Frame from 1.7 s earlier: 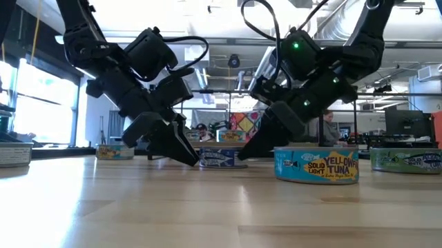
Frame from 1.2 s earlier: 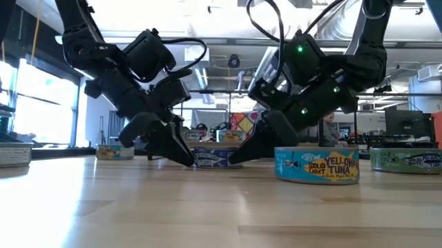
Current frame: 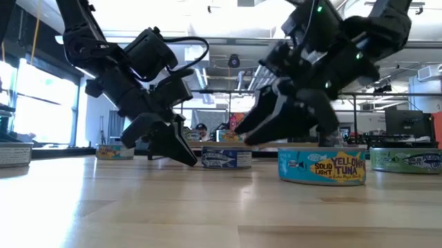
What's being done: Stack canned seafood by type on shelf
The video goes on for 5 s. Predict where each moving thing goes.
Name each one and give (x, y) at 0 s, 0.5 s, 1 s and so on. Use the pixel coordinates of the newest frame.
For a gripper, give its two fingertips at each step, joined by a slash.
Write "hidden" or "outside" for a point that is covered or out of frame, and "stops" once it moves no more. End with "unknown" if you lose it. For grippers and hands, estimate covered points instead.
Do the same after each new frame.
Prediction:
dark blue tuna can: (227, 158) (226, 157) (225, 157) (225, 156) (239, 157) (254, 157) (255, 157) (255, 157) (255, 156) (257, 141) (260, 121)
robot's left gripper: (195, 163)/(194, 164) (201, 158)/(200, 159) (200, 158)/(199, 159) (206, 152)/(205, 153) (199, 128)/(198, 129) stops
robot's right gripper: (245, 144)/(235, 134) (236, 158)/(235, 156) (231, 156)/(226, 151) (236, 165)/(235, 164) (252, 150)/(252, 150) (261, 111)/(261, 111) (259, 142)/(253, 138) (254, 171)/(254, 170) (254, 156)/(254, 156) (259, 133)/(259, 133) (261, 109)/(261, 109)

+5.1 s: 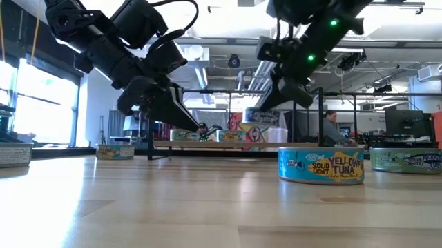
dark blue tuna can: (261, 117) (269, 131) (272, 132) (274, 132) (277, 135) stops
robot's left gripper: (198, 129)/(197, 130) (198, 128)/(197, 129) (199, 127)/(198, 128) (200, 127)/(199, 127) (200, 127)/(199, 128) (199, 127)/(198, 127) (200, 125)/(199, 126) (181, 120)/(181, 121) (170, 55)/(171, 54) (156, 78)/(156, 79) (197, 58)/(198, 58)
robot's right gripper: (261, 109)/(261, 109) (268, 120)/(268, 120) (274, 124)/(274, 124) (272, 122)/(272, 122) (278, 124)/(278, 123) (278, 126)/(279, 122) (240, 105)/(241, 105) (245, 114)/(244, 114) (228, 87)/(228, 87) (270, 48)/(267, 50) outside

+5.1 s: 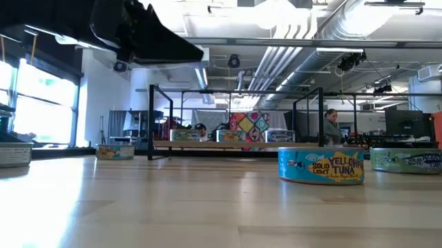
green albacore tuna can: hidden hidden (439, 167) (425, 155) (395, 131) (340, 116) (269, 106) (210, 111) (187, 126) (181, 135) (182, 134)
robot's left gripper: (203, 58)/(203, 57) (206, 62)/(206, 61) (206, 62)/(206, 61) (208, 57)/(208, 56) (211, 50)/(212, 49) (211, 51)/(212, 50) (192, 30)/(193, 29) outside (134, 15)/(134, 14) stops
robot's right gripper: outside outside outside outside (389, 112)/(389, 112) (331, 98)/(331, 98) (261, 97)/(261, 97) (198, 93)/(198, 93) (174, 117)/(174, 117) (172, 127)/(172, 127) (171, 127)/(172, 125)

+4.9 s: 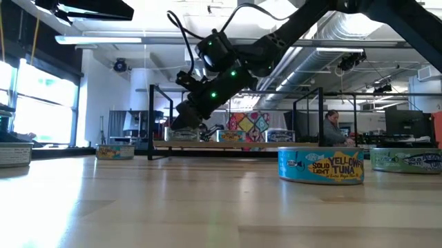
teal yellowfin tuna can: hidden hidden hidden hidden hidden hidden hidden hidden hidden (19, 165) (95, 158)
robot's left gripper: (134, 14)/(134, 13) (134, 14)/(134, 13) (132, 16)/(133, 14) (148, 45)/(150, 44) (173, 61)/(175, 60) (195, 79)/(197, 77) outside outside outside outside (80, 161)/(79, 163)
robot's right gripper: (172, 127)/(172, 126) (171, 126)/(177, 122) (175, 95)/(178, 91) (249, 96)/(249, 96) (299, 59)/(299, 59) (340, 9)/(340, 9) (329, 25)/(329, 25) (285, 64)/(285, 64) (265, 77)/(265, 77) (265, 77)/(265, 77) (273, 71)/(273, 71)

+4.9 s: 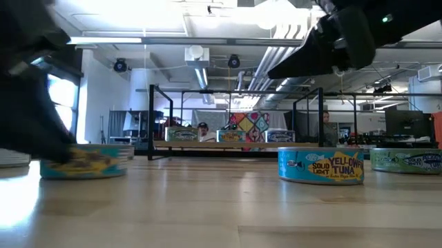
teal yellowfin tuna can: (84, 162) (137, 141) (208, 128) (241, 128) (233, 135) stops
robot's left gripper: (71, 161)/(66, 167) (104, 137)/(103, 137) (213, 116)/(213, 117) (244, 122)/(244, 122) (236, 129)/(236, 129) (233, 130)/(233, 130) (235, 126)/(236, 130) (247, 97)/(248, 102) (241, 58)/(241, 61) (215, 78)/(215, 82) (221, 73)/(221, 77)
robot's right gripper: (269, 75)/(269, 75) (296, 50)/(296, 50) (325, 29)/(325, 29) (349, 22)/(349, 22) (349, 30)/(349, 30) (349, 30)/(349, 30) (349, 30)/(349, 30) (348, 28)/(347, 28) outside outside outside

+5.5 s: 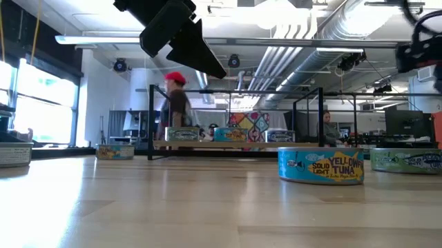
dark blue tuna can: hidden hidden hidden (421, 152) (381, 131) (314, 149) (291, 154) (293, 158) hidden (298, 139) (291, 151)
robot's right gripper: outside outside/(440, 140) outside outside (391, 110)/(391, 110) (328, 107)/(328, 107) (308, 127)/(302, 124) (290, 165)/(287, 159) (304, 159)/(304, 159) (300, 131)/(300, 131) (277, 114)/(277, 114)

